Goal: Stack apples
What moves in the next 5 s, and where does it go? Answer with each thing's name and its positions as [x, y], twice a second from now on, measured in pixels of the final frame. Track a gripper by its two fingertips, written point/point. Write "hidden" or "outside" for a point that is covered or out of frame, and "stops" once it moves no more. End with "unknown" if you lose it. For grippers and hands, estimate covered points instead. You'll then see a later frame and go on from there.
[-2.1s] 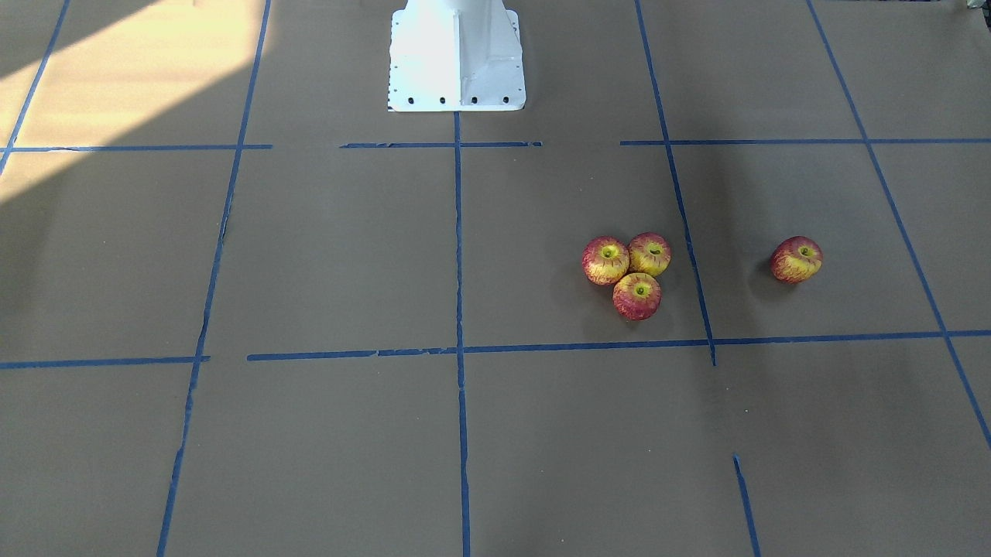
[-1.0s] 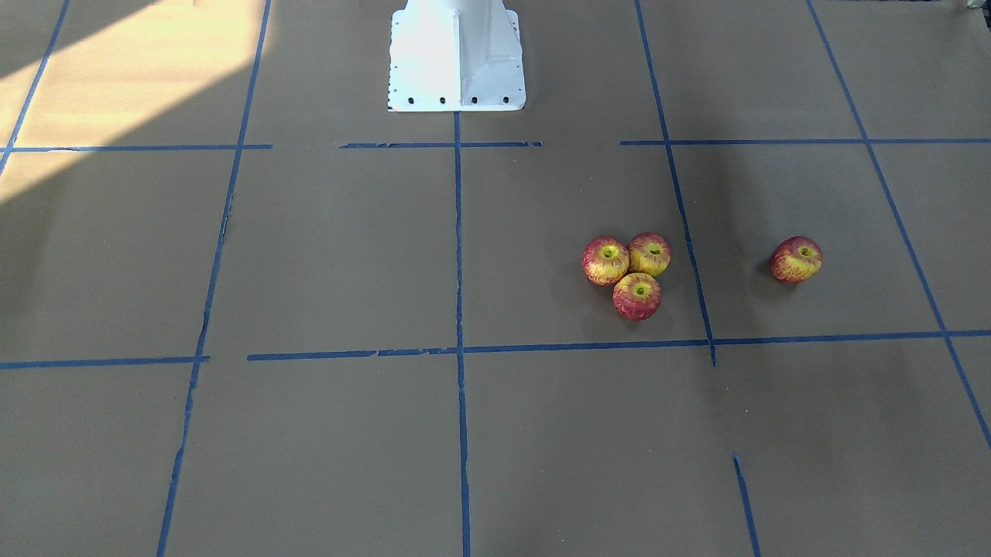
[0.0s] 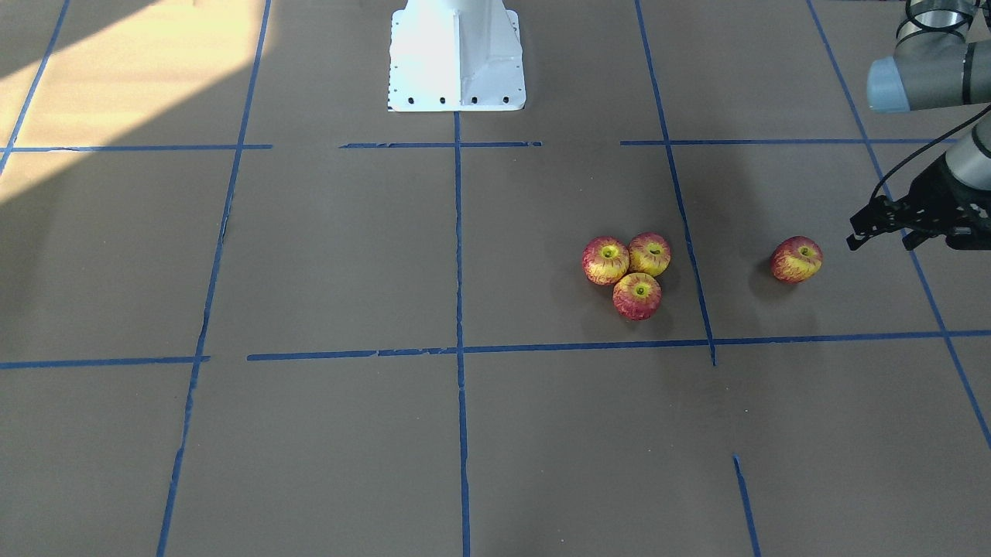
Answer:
red-yellow apple: [796, 260] [796, 260] [796, 260] [796, 260] [796, 260] [799, 260] [789, 256] [763, 247] [700, 243] [672, 242] [646, 242]
robot's left gripper: [908, 246]/[856, 245] [857, 247]/[808, 248] [838, 250]/[790, 251] [828, 254]/[780, 255] [828, 255]/[780, 255] [828, 256]/[781, 257] [821, 259]/[780, 260] [795, 246]/[757, 244] [722, 239]/[684, 244] [664, 228]/[627, 234] [663, 238]/[625, 244]

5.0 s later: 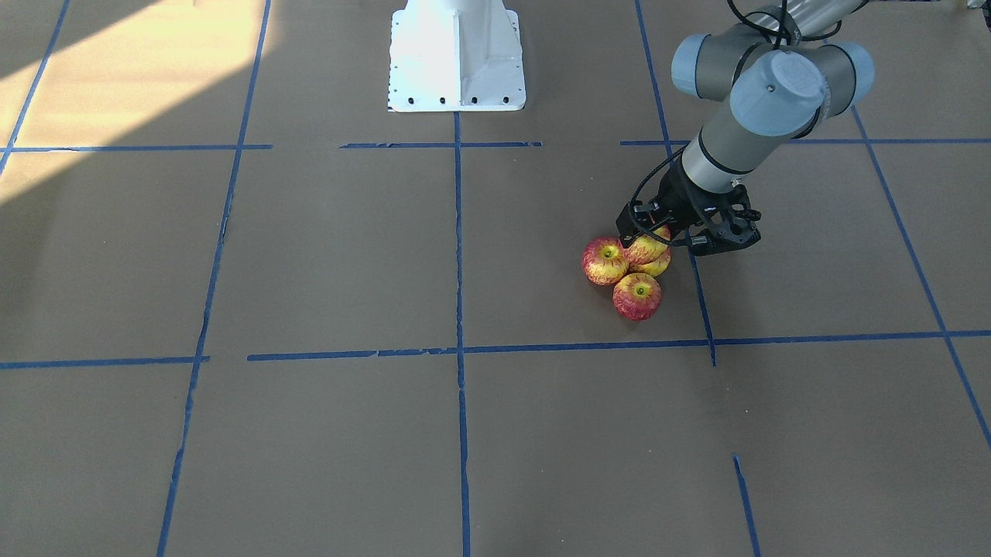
robot's left gripper: [663, 237]/[624, 243] [670, 252]/[632, 259] [665, 252]/[626, 259] [663, 251]/[624, 258] [658, 248]/[616, 255] [669, 244]/[618, 251] [750, 250]/[690, 254] [919, 254]/[848, 249] outside outside outside

